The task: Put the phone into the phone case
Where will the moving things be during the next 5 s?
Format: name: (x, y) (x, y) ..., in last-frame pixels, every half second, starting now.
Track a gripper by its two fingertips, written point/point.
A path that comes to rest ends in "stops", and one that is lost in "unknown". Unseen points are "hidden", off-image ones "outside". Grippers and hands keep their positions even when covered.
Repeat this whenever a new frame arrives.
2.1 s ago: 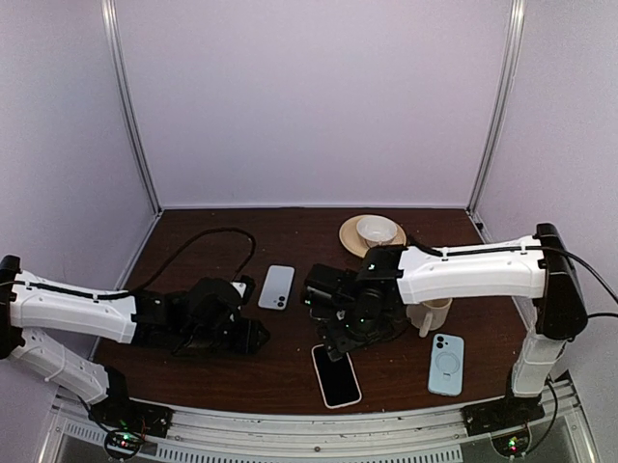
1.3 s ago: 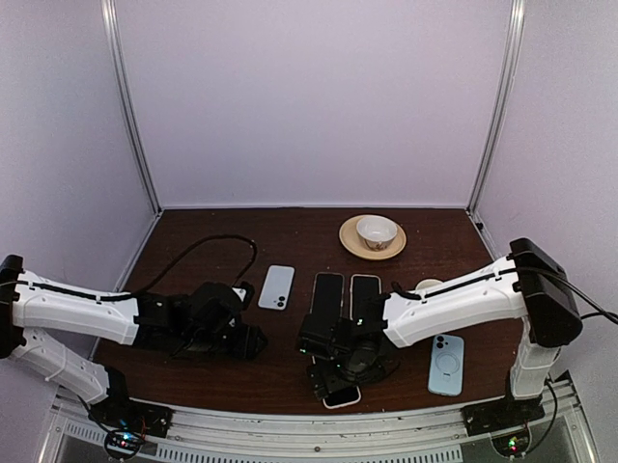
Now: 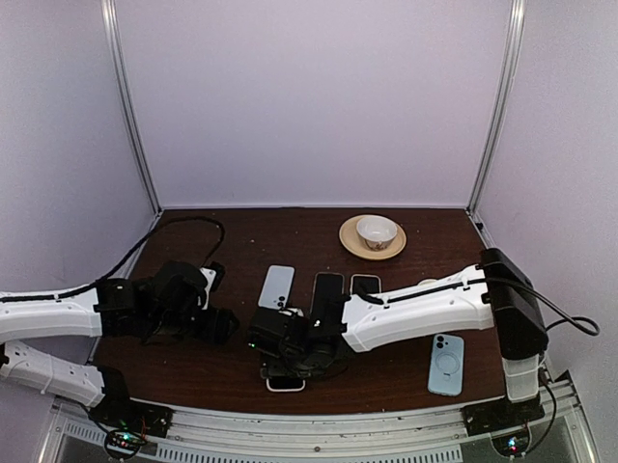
phone in pale pink case: (286, 362) (247, 366) (227, 367) stops
light blue phone case: (446, 365) (446, 365) (446, 365) (446, 365) (446, 365) (446, 365) (446, 365) (446, 365) (438, 366) (392, 362) (319, 327)
left gripper: (230, 335)/(238, 324) (211, 323)/(219, 312) (205, 318)/(212, 308) (214, 319)/(222, 308) (226, 317)/(236, 307) (251, 307)/(261, 297) (262, 302)/(271, 292) (262, 302)/(271, 292) (262, 302)/(272, 292) (258, 306)/(267, 288) (245, 314)/(253, 272)
right gripper: (264, 375)/(308, 374) (225, 381)/(268, 382) (205, 383)/(248, 384) (301, 377)/(337, 373) (391, 372)/(427, 365) (409, 361)/(459, 360) (421, 359)/(475, 358) (429, 366)/(476, 363) (424, 375)/(460, 371) (383, 379)/(414, 369) (317, 350)/(351, 339)

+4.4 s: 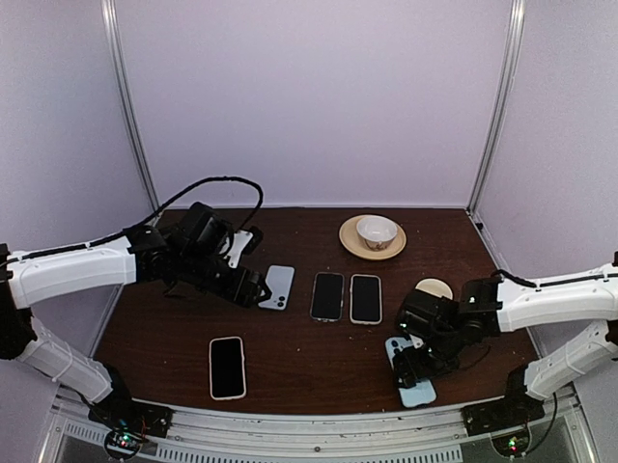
light blue phone case: (410, 371) (320, 327) (315, 328) (309, 325) (305, 301) (302, 297) (343, 341) (361, 368) stops
left gripper: (263, 303)/(272, 293) (242, 316)/(248, 270) (259, 305)/(273, 281) (283, 292)/(290, 282) (276, 283)/(281, 279) (271, 281)/(276, 276) (266, 285)/(283, 273) (275, 294)/(287, 285) (267, 293)/(290, 293) (261, 291)/(291, 296) (259, 289)/(288, 295)
right gripper: (401, 387)/(431, 376) (317, 349)/(352, 340) (320, 352)/(348, 337) (322, 351)/(335, 335) (324, 290)/(343, 304) (300, 283)/(315, 294) (349, 327)/(362, 337) (366, 357)/(377, 365) (363, 355)/(374, 362) stops

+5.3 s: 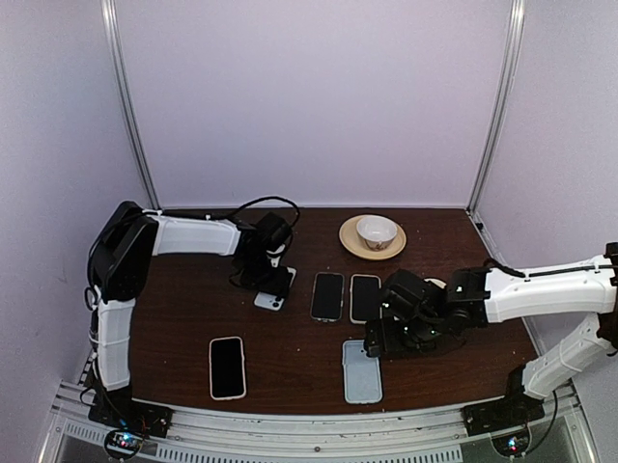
light blue phone: (275, 289) (269, 302) (265, 312) (264, 313) (262, 313) (260, 308) (285, 285) (315, 234) (314, 223) (306, 213) (301, 203)
left gripper: (259, 289)/(288, 295) (252, 302)/(281, 308) (247, 312)/(276, 317) (247, 314)/(275, 318) (246, 314)/(273, 319) (243, 310)/(269, 313) (256, 273)/(267, 267) (261, 234)/(266, 228) (279, 232)/(284, 225) (291, 226)/(296, 219) (286, 215)/(288, 210)
right gripper: (367, 351)/(377, 357) (327, 315)/(339, 320) (284, 282)/(298, 287) (269, 293)/(287, 306) (265, 299)/(282, 309) (268, 296)/(280, 303) (284, 276)/(296, 281) (315, 234)/(326, 239) (315, 232)/(324, 227) (301, 220)/(311, 217) (304, 209)/(314, 207)

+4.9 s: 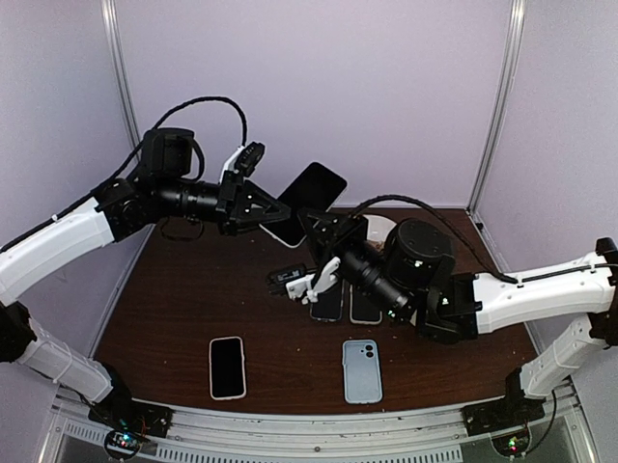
light blue phone: (303, 205) (285, 192) (292, 200) (295, 188) (296, 191) (305, 217) (336, 302) (359, 358) (364, 362) (366, 369) (367, 373)
left gripper: (288, 216)/(291, 210) (271, 209)/(274, 205) (281, 223)/(276, 217) (284, 214)/(278, 208) (285, 217)/(278, 208) (289, 245)/(279, 220) (271, 293)/(281, 271) (257, 323)/(282, 303) (254, 322)/(280, 302) stops
right gripper: (299, 212)/(310, 210) (333, 190)/(339, 187) (308, 162)/(330, 205) (270, 185)/(286, 205) (272, 184)/(288, 206) (284, 212)/(301, 231) (317, 310)/(347, 315) (341, 374)/(380, 372) (344, 376)/(383, 375) (346, 381)/(386, 380) (346, 384)/(388, 383)

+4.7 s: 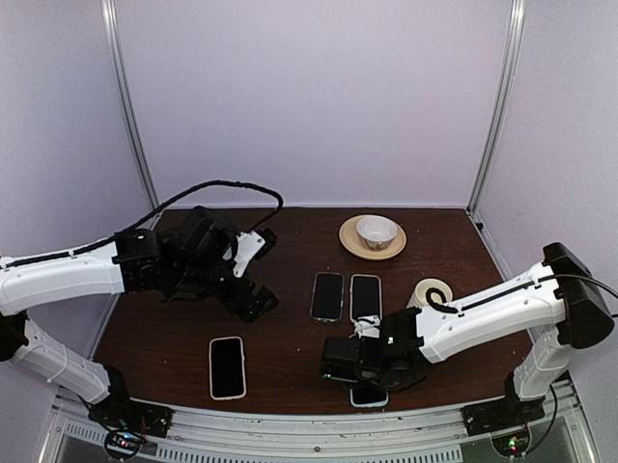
left gripper: (252, 321)/(278, 302) (250, 320)/(277, 301) (248, 317)/(275, 300) (246, 313)/(273, 296) (245, 312)/(273, 294) (245, 312)/(273, 294) (244, 310)/(272, 293) stops
right gripper: (347, 384)/(387, 383) (346, 385)/(388, 384) (344, 388)/(388, 387) (345, 383)/(386, 381) (341, 396)/(376, 392) (344, 403)/(372, 401) (356, 382)/(372, 382) (370, 365)/(379, 365) (368, 366)/(378, 366) (356, 363)/(365, 362) (338, 353)/(349, 352)

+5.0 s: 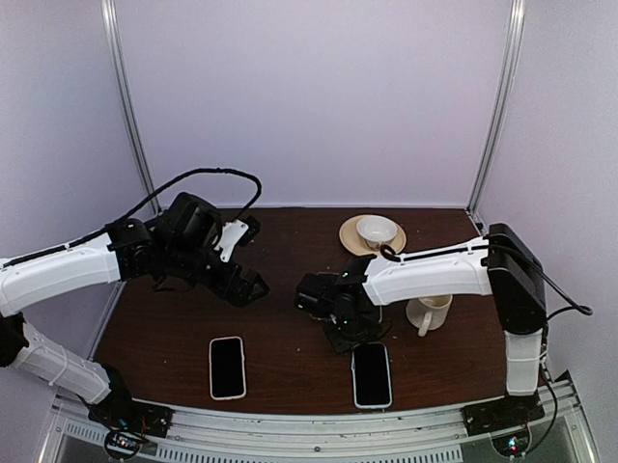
light blue phone case: (371, 375) (372, 377) (373, 378) (370, 379) (347, 345) (315, 288) (305, 250) (311, 245) (307, 247) (302, 270) (301, 280)
light blue phone: (371, 375) (372, 377) (373, 378) (370, 379) (347, 345) (315, 288) (305, 250) (311, 245) (307, 247) (302, 270) (301, 280)
left gripper: (242, 306)/(269, 290) (242, 305)/(269, 290) (242, 305)/(269, 290) (242, 306)/(269, 290) (254, 293)/(272, 281) (274, 272)/(276, 264) (289, 254)/(283, 242) (296, 245)/(292, 237) (304, 240)/(296, 232) (297, 258)/(292, 252) (298, 276)/(293, 270)
right gripper: (338, 352)/(347, 351) (343, 367)/(375, 357) (346, 387)/(393, 376) (346, 394)/(392, 385) (334, 359)/(368, 348) (314, 302)/(332, 286) (298, 279)/(322, 252) (300, 271)/(326, 247) (298, 273)/(325, 249) (320, 280)/(348, 297) (317, 281)/(338, 294)

